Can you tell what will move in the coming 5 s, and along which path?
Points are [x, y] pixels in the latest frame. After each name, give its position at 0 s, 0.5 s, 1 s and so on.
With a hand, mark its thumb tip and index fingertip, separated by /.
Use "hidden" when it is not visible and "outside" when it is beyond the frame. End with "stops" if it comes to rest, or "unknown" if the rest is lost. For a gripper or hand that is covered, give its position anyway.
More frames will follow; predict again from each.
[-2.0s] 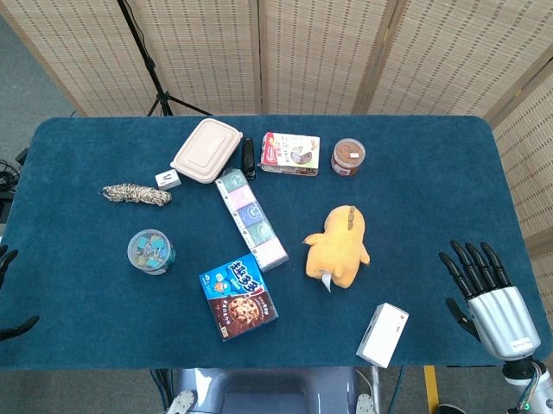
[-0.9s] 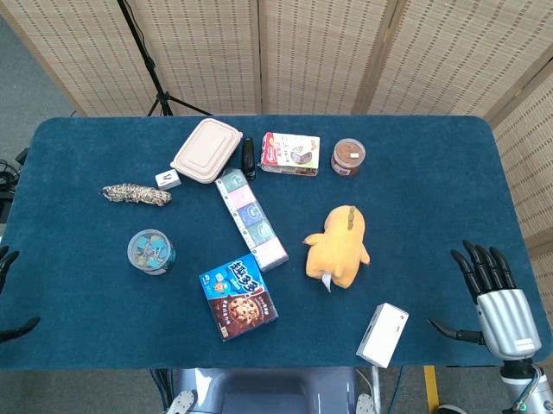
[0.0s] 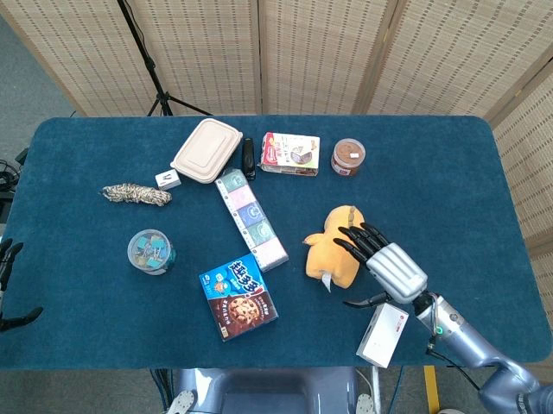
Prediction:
yellow plush dinosaur toy: [337, 248] [337, 248] [337, 248] [337, 248] [335, 248] [334, 251] [332, 254] [329, 259] [326, 261] [326, 261] [331, 251]
left robot hand: [42, 309]/[22, 244] [41, 301]/[17, 235] [48, 294]/[24, 228] [48, 295]/[24, 229] [48, 296]/[23, 229] stops
right robot hand: [344, 303]/[334, 240] [323, 279]/[312, 224] [320, 266]/[308, 215] [323, 267]/[312, 217] [322, 275]/[310, 225] [322, 290]/[305, 240] [320, 307]/[297, 256] [315, 323]/[290, 272] [308, 333]/[280, 282] [308, 336]/[280, 285] [307, 331]/[276, 280]

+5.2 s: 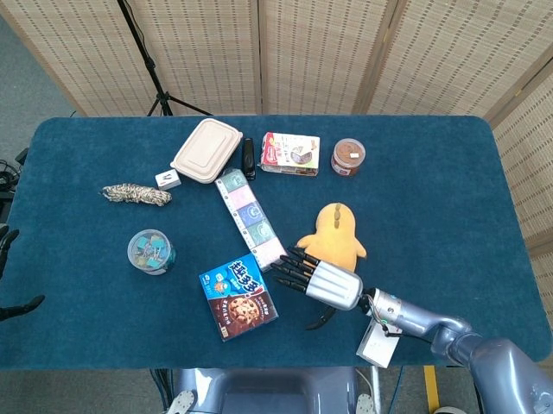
yellow plush dinosaur toy: [333, 247] [336, 245] [336, 247] [335, 250] [333, 255] [332, 259] [332, 263] [332, 255] [334, 243] stops
right robot hand: [306, 329]/[275, 278] [311, 292]/[285, 240] [316, 278]/[298, 228] [315, 295]/[296, 246] [316, 315]/[290, 266] [317, 328]/[287, 279] [318, 336]/[286, 287] [316, 340]/[283, 293] [315, 342]/[280, 297] [318, 334]/[285, 284] [378, 301]/[374, 237]

